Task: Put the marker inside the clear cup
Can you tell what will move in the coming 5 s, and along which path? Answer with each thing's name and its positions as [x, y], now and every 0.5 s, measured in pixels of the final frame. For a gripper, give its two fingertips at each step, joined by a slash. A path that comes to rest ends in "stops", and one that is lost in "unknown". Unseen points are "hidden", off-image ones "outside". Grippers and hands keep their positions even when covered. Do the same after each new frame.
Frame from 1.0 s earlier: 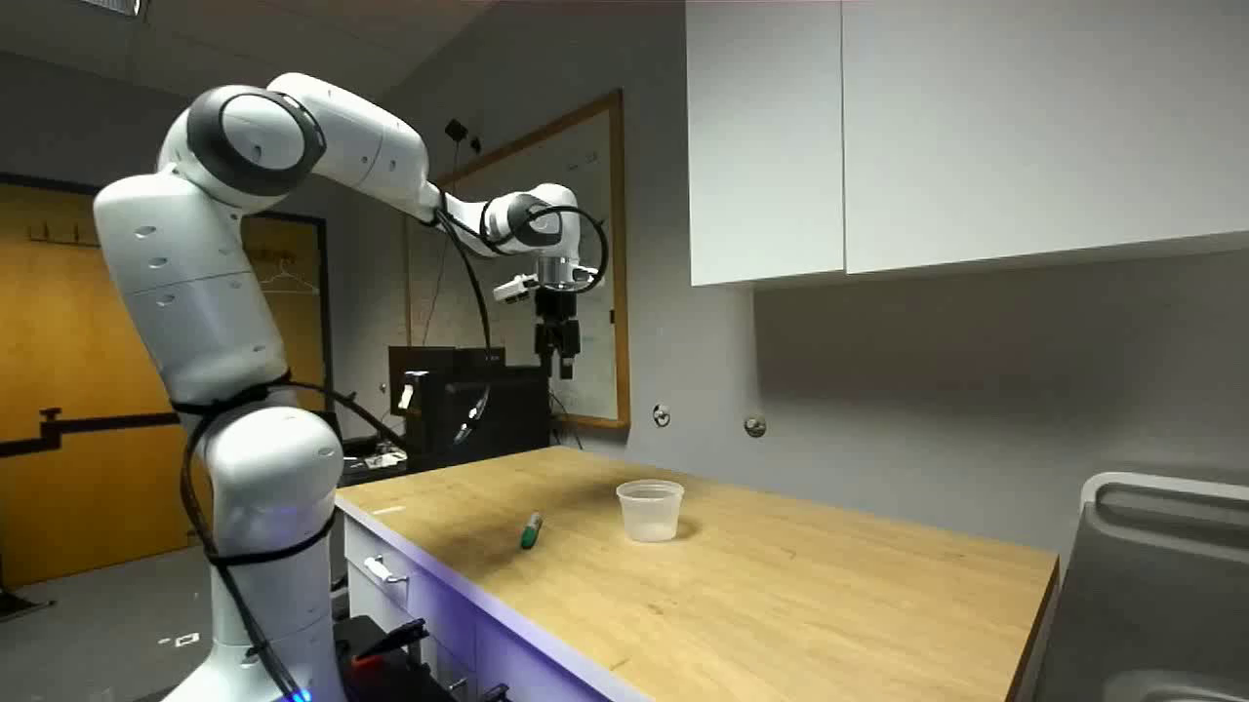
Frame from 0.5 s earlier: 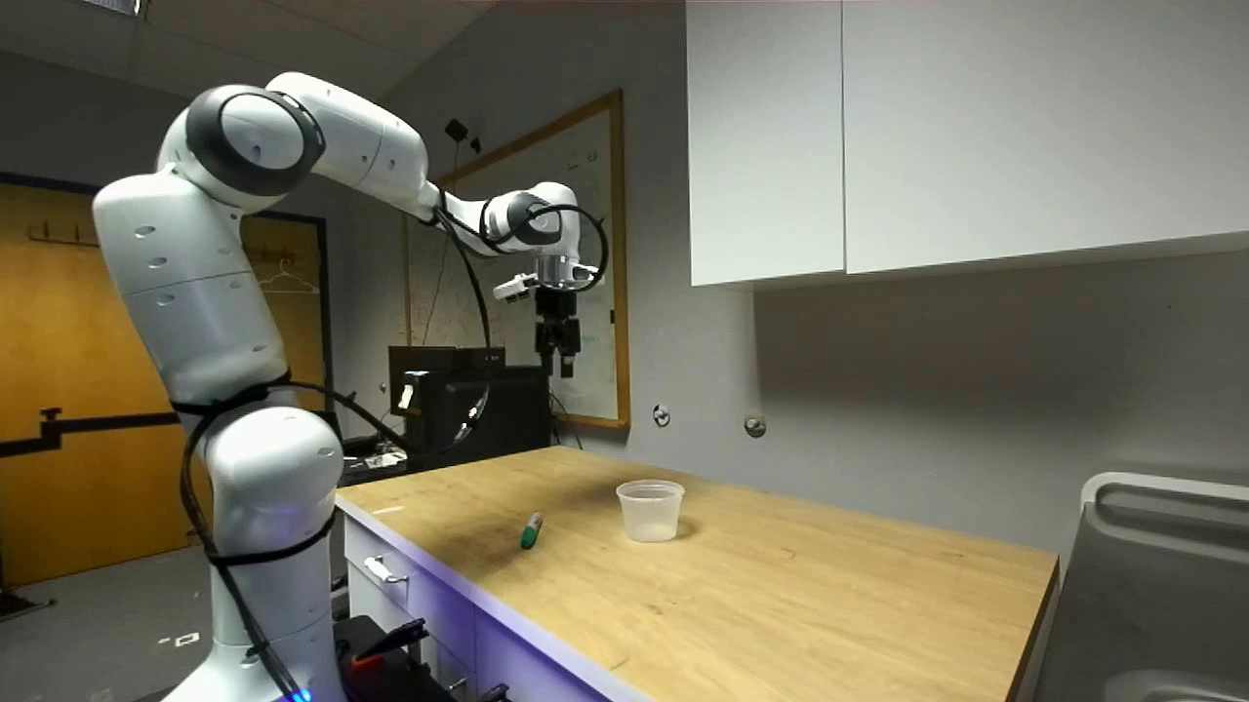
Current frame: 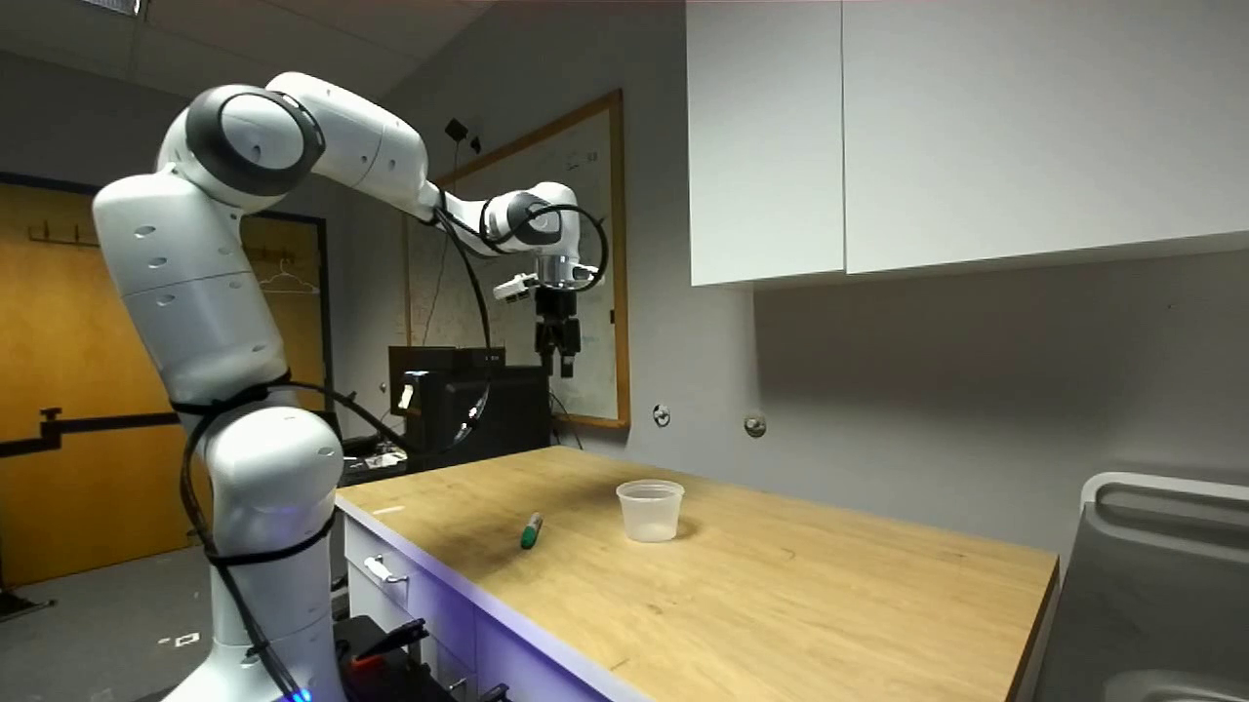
marker with green cap: [531, 530] [531, 530] [531, 530] [531, 530] [531, 530] [531, 530] [531, 530] [531, 530] [533, 528] [550, 500] [575, 446]
gripper: [567, 375]/[548, 373] [570, 380]/[552, 378] [586, 409]/[566, 404] [582, 442]/[552, 431] [568, 484]/[532, 471] [543, 496]/[506, 486] [541, 522]/[502, 512] [541, 543]/[505, 533] [537, 538]/[526, 536] [547, 516]/[539, 514] [563, 452]/[557, 450]

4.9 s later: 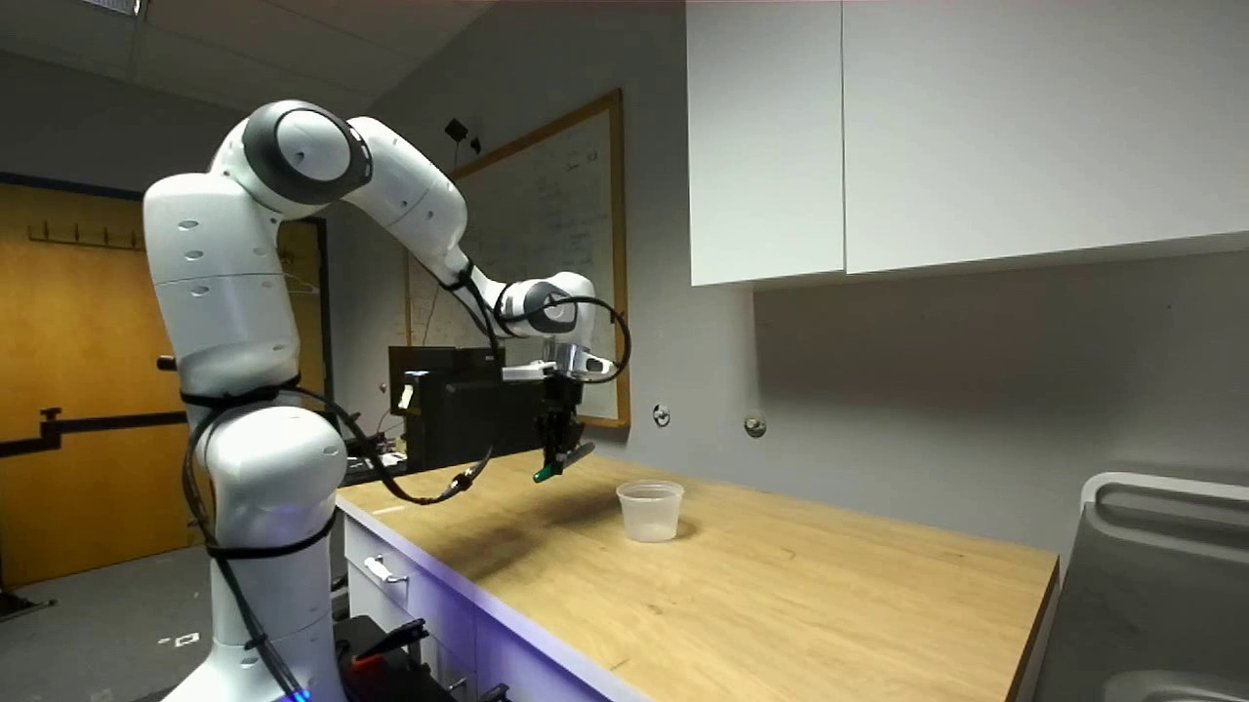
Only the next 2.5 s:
marker with green cap: [564, 462] [604, 402] [649, 414] [681, 436] [689, 471] [695, 495]
gripper: [557, 471]/[551, 469] [594, 413]/[590, 410] [654, 414]/[649, 411] [672, 452]/[669, 448] [677, 478]/[674, 474] [677, 483]/[669, 472]

